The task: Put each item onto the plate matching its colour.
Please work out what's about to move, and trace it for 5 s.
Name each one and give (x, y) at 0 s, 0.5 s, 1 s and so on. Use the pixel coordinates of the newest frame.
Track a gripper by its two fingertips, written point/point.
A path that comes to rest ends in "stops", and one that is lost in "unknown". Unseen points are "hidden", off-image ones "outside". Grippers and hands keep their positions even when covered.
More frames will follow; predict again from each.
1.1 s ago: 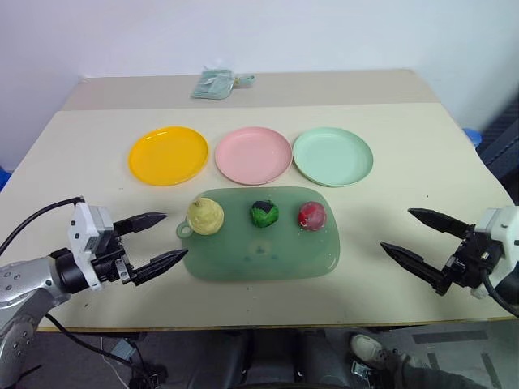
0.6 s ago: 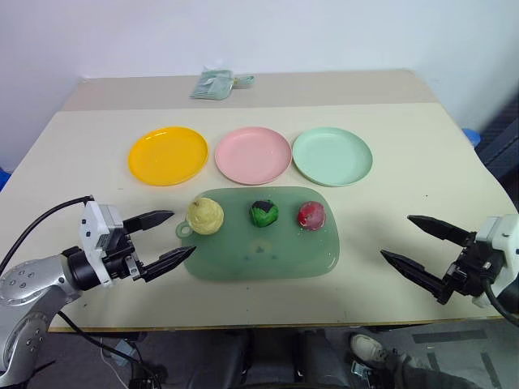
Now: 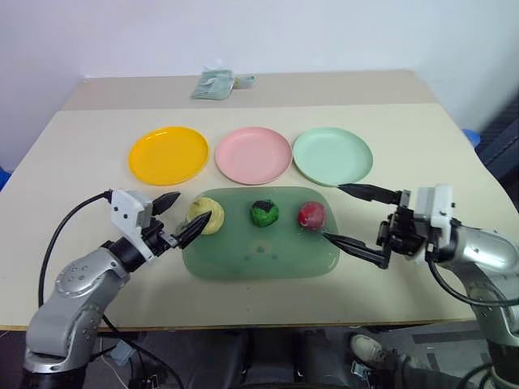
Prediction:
yellow pear: (205, 216) (188, 188) (167, 152) (164, 133) (179, 147) (176, 147) (173, 147) (168, 148) (164, 149) stops
small green cabbage: (264, 213) (264, 213) (265, 212) (265, 211) (263, 211) (262, 211) (259, 211) (284, 177) (308, 143) (324, 135) (326, 139)
round red fruit: (311, 216) (312, 215) (313, 215) (313, 215) (311, 214) hidden hidden hidden hidden (298, 211) (296, 215)
left gripper: (181, 193)/(212, 211) (170, 171)/(199, 181) (155, 142)/(181, 144) (151, 123)/(177, 121) (155, 131)/(188, 133) (165, 180)/(186, 203) (178, 218)/(189, 259) (189, 206)/(205, 243) (200, 193)/(221, 228) (206, 189)/(228, 223) (203, 196)/(223, 231)
right gripper: (337, 186)/(322, 233) (324, 182)/(310, 229) (321, 178)/(307, 223) (320, 176)/(305, 219) (314, 178)/(300, 221) (285, 183)/(273, 222) (262, 189)/(247, 222) (285, 158)/(272, 186) (309, 128)/(297, 149) (327, 127)/(307, 139) (315, 165)/(296, 181)

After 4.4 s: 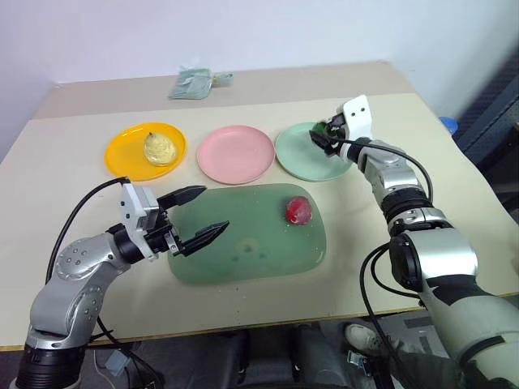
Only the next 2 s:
small green cabbage: (324, 134) (325, 139) (327, 143) stops
round red fruit: (298, 210) (297, 214) (295, 219) (300, 209) (267, 167)
left gripper: (207, 187)/(230, 221) (204, 194)/(224, 229) (201, 201)/(219, 237) (192, 212)/(210, 247) (178, 203)/(205, 231)
right gripper: (329, 120)/(309, 130) (317, 157)/(298, 172) (305, 194)/(288, 214) (303, 193)/(285, 210) (270, 153)/(250, 167)

